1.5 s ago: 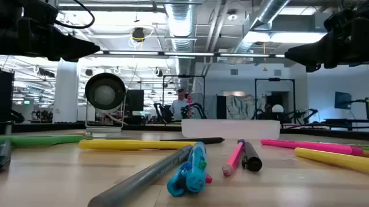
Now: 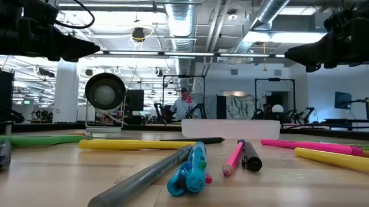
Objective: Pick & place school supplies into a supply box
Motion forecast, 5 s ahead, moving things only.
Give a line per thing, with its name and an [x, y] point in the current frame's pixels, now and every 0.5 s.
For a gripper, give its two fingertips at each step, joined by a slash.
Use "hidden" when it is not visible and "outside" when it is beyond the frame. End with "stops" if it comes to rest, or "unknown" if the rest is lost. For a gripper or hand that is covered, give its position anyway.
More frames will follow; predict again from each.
robot's left gripper: [100, 49]/[95, 47] [100, 49]/[95, 47] [100, 50]/[95, 45] [100, 40]/[95, 32] [104, 23]/[98, 15] outside [142, 12]/[141, 8] [115, 56]/[111, 54] [78, 94]/[79, 96] [68, 116]/[70, 122] [56, 132]/[59, 137]
robot's right gripper: [287, 53]/[284, 56] [287, 53]/[284, 56] [287, 51]/[284, 54] [290, 34]/[286, 39] [294, 16]/[290, 21] outside outside [250, 24]/[247, 27] [247, 52]/[243, 54] [251, 48]/[246, 50] [258, 42]/[253, 44]

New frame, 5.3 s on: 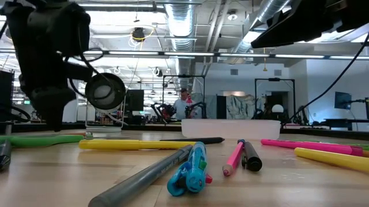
orange pencil: [56, 135] [56, 135] [56, 135] [56, 135] [56, 135] [59, 135] [62, 135] [64, 136] [66, 135] [70, 134] [72, 134]
robot's left gripper: [53, 124]/[58, 131] [63, 119]/[71, 122] [51, 134]/[56, 141] [50, 140]/[55, 146] [54, 143]/[58, 146] [58, 143]/[60, 144] [59, 143]/[59, 143] [62, 142]/[61, 143] [69, 139]/[69, 139] [84, 124]/[84, 124] [88, 125]/[87, 129]
robot's right gripper: [256, 43]/[251, 45] [256, 44]/[251, 46] [259, 42]/[254, 44] [264, 40]/[258, 43] [264, 43]/[258, 45] [264, 43]/[258, 45] [264, 42]/[258, 45] [263, 42]/[257, 44] stops

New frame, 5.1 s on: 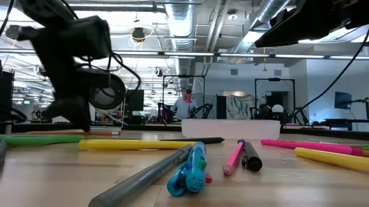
orange pencil: [73, 133] [74, 133] [73, 134] [68, 134] [60, 135] [56, 136] [69, 130] [100, 117] [131, 103] [178, 92] [213, 83]
green-handled scissors: [60, 140] [60, 140] [60, 140] [60, 140] [60, 140] [60, 140] [62, 140] [66, 140] [71, 140] stops
black pen with pointed tip: [1, 153] [1, 153] [1, 153] [1, 153] [1, 153] [1, 153] [4, 153] [12, 153] [21, 152] [25, 152] [25, 152]
robot's left gripper: [92, 125]/[90, 131] [100, 138]/[98, 139] [96, 140]/[92, 142] [84, 143]/[79, 144] [41, 140]/[31, 144] [35, 147]/[34, 147] [56, 142]/[56, 142] [80, 137]/[80, 137] [114, 107]/[114, 107] [173, 96]/[173, 96] [209, 88]/[209, 88]
robot's right gripper: [260, 42]/[255, 44] [266, 53]/[260, 55] [266, 54]/[261, 56] [266, 54]/[260, 55] [266, 54]/[261, 56] [267, 56]/[261, 57] [267, 56]/[261, 58] [264, 52]/[258, 53] [263, 52]/[258, 53] [263, 52]/[258, 53] [267, 48]/[260, 50]

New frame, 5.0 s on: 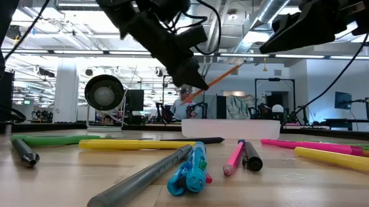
orange pencil: [213, 83] [238, 101] hidden hidden hidden hidden hidden hidden hidden hidden hidden
lime green pen: [339, 145] [339, 145] [339, 145] [339, 145] [339, 145] [339, 145] [339, 145] [338, 143] [331, 129] [325, 115] [308, 106]
robot's left gripper: [209, 88]/[209, 88] [233, 104]/[233, 104] [224, 105]/[227, 110] [195, 87]/[195, 92] [146, 74]/[145, 81] [117, 63]/[117, 70] [111, 56]/[112, 62] [111, 54]/[112, 61] [111, 54]/[112, 61] [111, 54]/[112, 61] [103, 70]/[105, 77]
robot's right gripper: [267, 48]/[260, 50] [285, 45]/[276, 47] [287, 59]/[280, 60] [311, 80]/[305, 82] [335, 115]/[327, 115] [329, 136]/[324, 135] [336, 149]/[331, 147] [349, 164]/[347, 163] [346, 159]/[346, 158] [330, 131]/[330, 131] [290, 91]/[290, 91]

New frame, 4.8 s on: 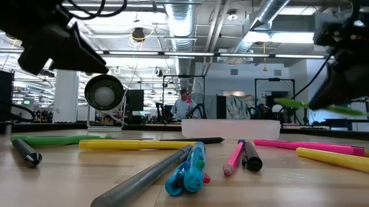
lime green pen: [321, 107] [288, 106] [256, 104] [236, 103] hidden hidden hidden hidden hidden hidden hidden
green-handled scissors: [74, 140] [74, 140] [74, 140] [74, 140] [74, 140] [73, 139] [73, 140] [77, 140] [97, 137] [112, 133] [117, 128]
black pen with pointed tip: [27, 152] [27, 152] [27, 152] [27, 152] [27, 152] [27, 152] [28, 152] [22, 152] [18, 153] stops
robot's left gripper: [105, 65]/[107, 72] [104, 69]/[106, 77] [103, 70]/[105, 77] [103, 70]/[105, 77] [102, 75]/[103, 82] [64, 121]/[55, 129] [59, 137]/[50, 143] [58, 149]/[52, 152] [72, 147]/[69, 150] [97, 131]/[95, 135] [98, 131]/[96, 134]
robot's right gripper: [310, 107]/[310, 107] [260, 88]/[260, 88] [227, 99]/[227, 99] [227, 104]/[228, 101] [223, 96]/[224, 93] [234, 69]/[233, 65] [260, 63]/[258, 59] [301, 57]/[296, 53] [332, 42]/[323, 40] stops

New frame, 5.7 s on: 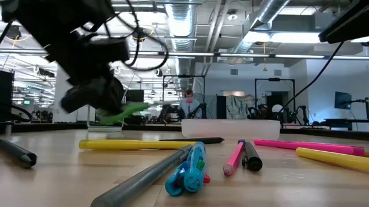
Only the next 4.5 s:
green-handled scissors: [133, 109] [189, 76] [208, 65] [215, 66] [221, 90] [227, 110] hidden hidden hidden hidden
robot's left gripper: [123, 109]/[123, 113] [175, 77]/[176, 80] [199, 72]/[201, 74] [206, 66]/[207, 66] [216, 96]/[218, 97] [217, 114]/[218, 116] [208, 116]/[209, 118] [210, 115]/[211, 118] [209, 115]/[211, 118] [213, 94]/[214, 98]
robot's right gripper: [328, 40]/[321, 39] [328, 40]/[321, 39] [329, 40]/[321, 39] [328, 40]/[321, 39] [330, 39]/[323, 39] [333, 42]/[325, 42] [333, 42]/[325, 42] [333, 42]/[325, 42] [333, 42]/[325, 42] [336, 69]/[328, 67]

